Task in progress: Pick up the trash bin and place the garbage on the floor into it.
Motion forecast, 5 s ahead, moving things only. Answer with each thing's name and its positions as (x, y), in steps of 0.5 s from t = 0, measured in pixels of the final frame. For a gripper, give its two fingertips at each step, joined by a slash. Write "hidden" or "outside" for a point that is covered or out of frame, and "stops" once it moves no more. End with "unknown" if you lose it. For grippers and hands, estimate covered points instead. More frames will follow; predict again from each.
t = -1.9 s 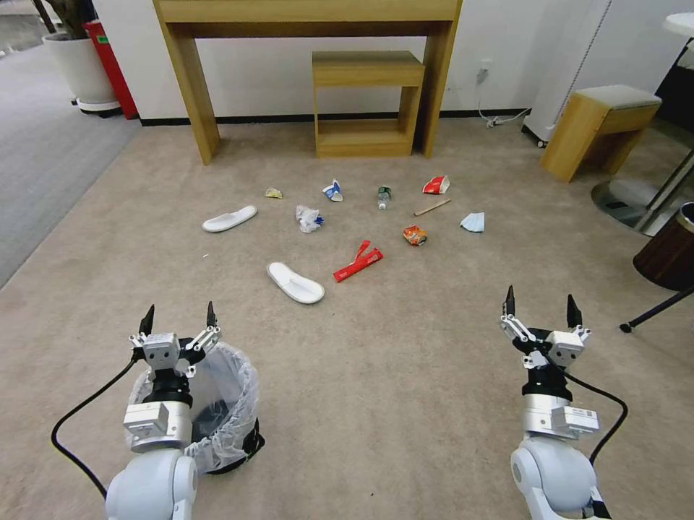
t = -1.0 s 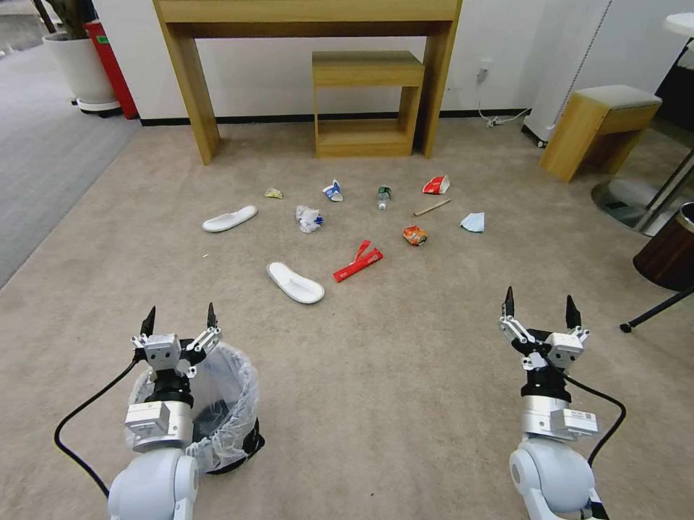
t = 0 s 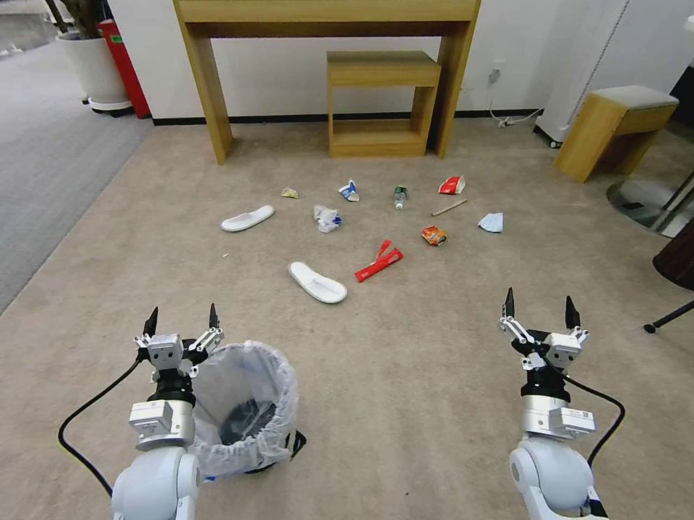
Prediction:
robot's left gripper: (160, 313)/(216, 308) (160, 314)/(217, 309) (162, 315)/(218, 311) (155, 329)/(211, 322) (152, 369)/(205, 354) (160, 396)/(212, 380) (162, 415)/(213, 398) (161, 417)/(212, 399) (166, 419)/(215, 401) (166, 423)/(214, 405) (169, 428)/(216, 409)
robot's right gripper: (569, 300)/(511, 291) (568, 300)/(509, 292) (571, 302)/(511, 294) (576, 304)/(517, 295) (580, 305)/(520, 296) (585, 308)/(524, 299) (589, 309)/(528, 299) (583, 312)/(523, 301) (581, 315)/(522, 304) (578, 316)/(519, 305) (576, 315)/(517, 306)

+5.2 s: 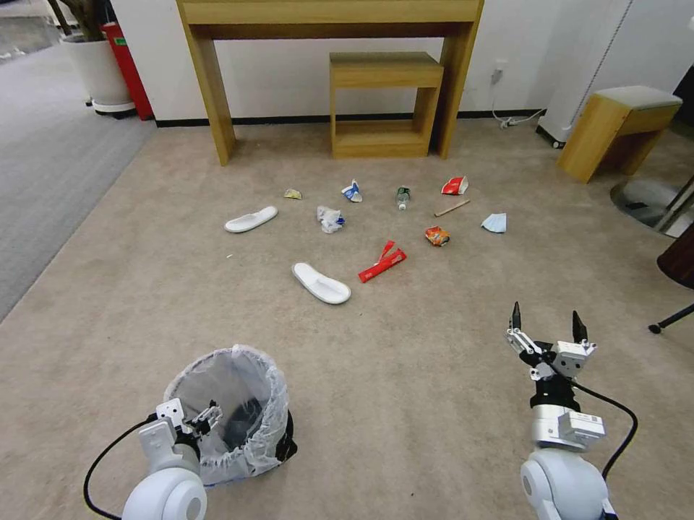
trash bin with plastic liner: (228, 415) (234, 413) (247, 411) (248, 409) (247, 402) (246, 395) (245, 388) (241, 386) (237, 384) (233, 383) (230, 383)
white slipper: (322, 284) (321, 283) (320, 283) (321, 283) (321, 283) (320, 283) (320, 283) (324, 283) (328, 283) (347, 282) (386, 282)
long red wrapper: (384, 263) (383, 262) (382, 262) (383, 262) (382, 262) (382, 262) (382, 262) (385, 262) (389, 262) (407, 262) (445, 261)
robot's left gripper: (171, 428)/(217, 409) (179, 422)/(211, 409) (195, 414)/(200, 413) (199, 413)/(200, 412) (205, 407)/(207, 406) (204, 396)/(205, 395) (194, 381)/(195, 380) (184, 375)/(185, 374) (182, 377)/(183, 376) stops
robot's right gripper: (575, 315)/(517, 305) (577, 311)/(519, 302) (580, 312)/(522, 304) (577, 315)/(522, 306) (579, 319)/(522, 310) (579, 323)/(522, 314) (581, 324)/(521, 314) (588, 322)/(527, 312) (588, 321)/(527, 311) (586, 318)/(527, 308) (584, 317)/(525, 308)

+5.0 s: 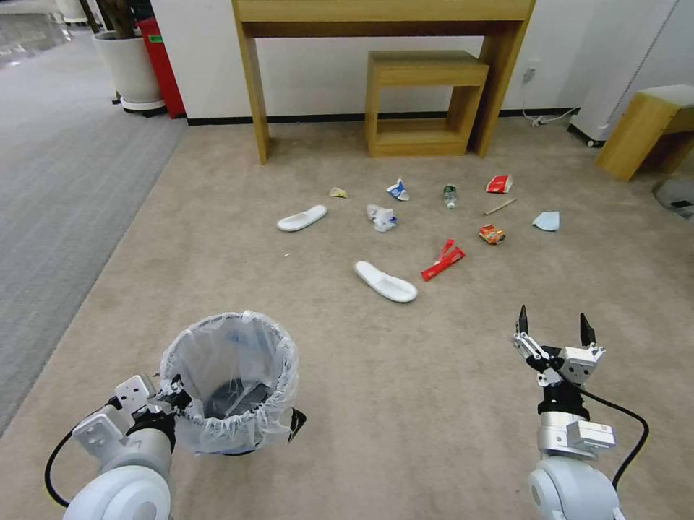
white slipper: (386, 282) (396, 283) (396, 283) (397, 284) (400, 305) (404, 339) (411, 381) (420, 431) (426, 462) stops
long red wrapper: (445, 261) (453, 261) (453, 261) (454, 262) (460, 280) (469, 310) (483, 346) (498, 388) (507, 414) stops
robot's right gripper: (584, 317)/(525, 308) (580, 314)/(521, 306) (583, 312)/(521, 305) (582, 310)/(520, 305) (581, 310)/(520, 305) (580, 311)/(519, 306) (578, 312)/(517, 307) (576, 313)/(516, 308) (575, 308)/(514, 305) (558, 324)/(506, 334) (545, 390)/(509, 419)

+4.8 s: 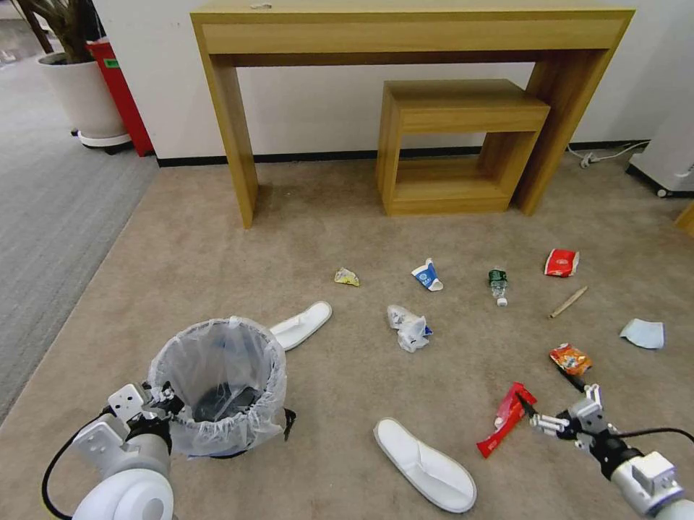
trash bin with plastic liner: (218, 388) (217, 390) (216, 392) (215, 393) (215, 394) (215, 394) (216, 393) (222, 393) (234, 393) (249, 395) (254, 396)
white slipper: (426, 466) (426, 466) (426, 466) (426, 465) (426, 464) (427, 460) (429, 453) (424, 392) (396, 305) (330, 278) (259, 307)
robot's left gripper: (168, 387)/(169, 386) (168, 389)/(169, 388) (166, 392)/(168, 391) (163, 396)/(164, 395) (165, 396)/(166, 395) (165, 395)/(167, 394) (168, 393)/(170, 392) (171, 395)/(173, 394) (187, 390)/(188, 389) (205, 388)/(206, 388) (206, 389)/(207, 388)
robot's right gripper: (561, 369)/(517, 392) (528, 423)/(498, 457) (493, 450)/(474, 493) (466, 451)/(448, 489) (454, 458)/(436, 496) (434, 464)/(424, 485) (433, 471)/(433, 472) (433, 412)/(433, 412) (406, 317)/(406, 317) (345, 289)/(345, 289) (304, 309)/(304, 310)

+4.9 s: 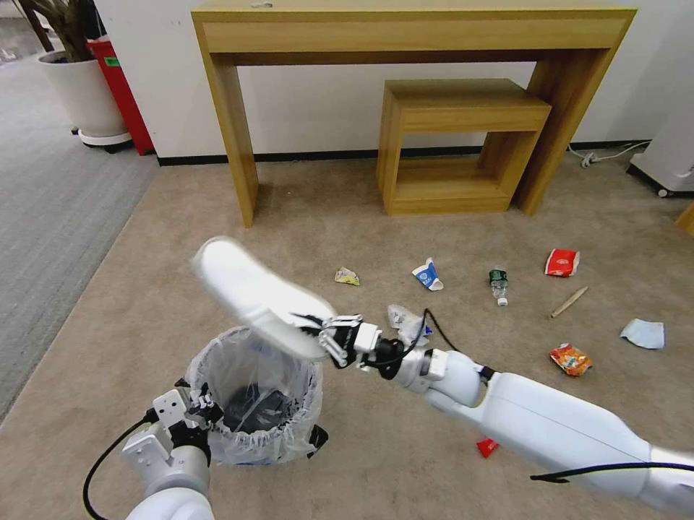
white slipper: (266, 300) (234, 335) (223, 351) (250, 407) (244, 407) (240, 407) (240, 407) (242, 409) stops
robot's right gripper: (308, 306)/(308, 307) (280, 326)/(280, 327) (250, 358)/(249, 361) (246, 359)/(237, 396) (292, 281)/(265, 324) (421, 254)/(380, 274) (523, 292)/(475, 298) (568, 350)/(517, 345) (554, 409)/(506, 394) (548, 425)/(503, 409) (546, 427)/(503, 411)

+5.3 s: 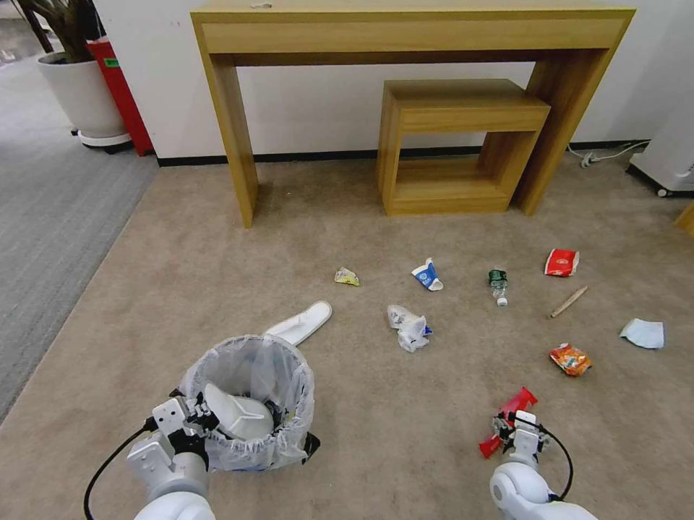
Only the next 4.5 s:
trash bin with plastic liner: (247, 403) (247, 399) (248, 401) (257, 402) (262, 403) (265, 405) (268, 407) (270, 408) stops
white slipper: (237, 412) (239, 408) (240, 411) (249, 412) (254, 414) (256, 415) (258, 416) (260, 417) (261, 416) (265, 413)
long red wrapper: (509, 420) (515, 422) (496, 395) (424, 323) (362, 308) (306, 333) (262, 358) (266, 381) (282, 384) (293, 379)
robot's left gripper: (200, 397)/(202, 396) (201, 394)/(202, 393) (202, 396)/(204, 396) (209, 397)/(210, 396) (219, 395)/(220, 395) (218, 397)/(219, 397) (220, 399)/(221, 398) (222, 400)/(223, 399) (219, 401)/(220, 401) (226, 398)/(228, 397)
robot's right gripper: (541, 426)/(504, 413) (526, 419)/(511, 415) (495, 380)/(494, 380) (427, 302)/(427, 302) (349, 279)/(349, 280) (289, 322)/(289, 322) (267, 358)/(266, 359) (278, 365)/(272, 379) (303, 306)/(277, 342) (319, 310)/(290, 354)

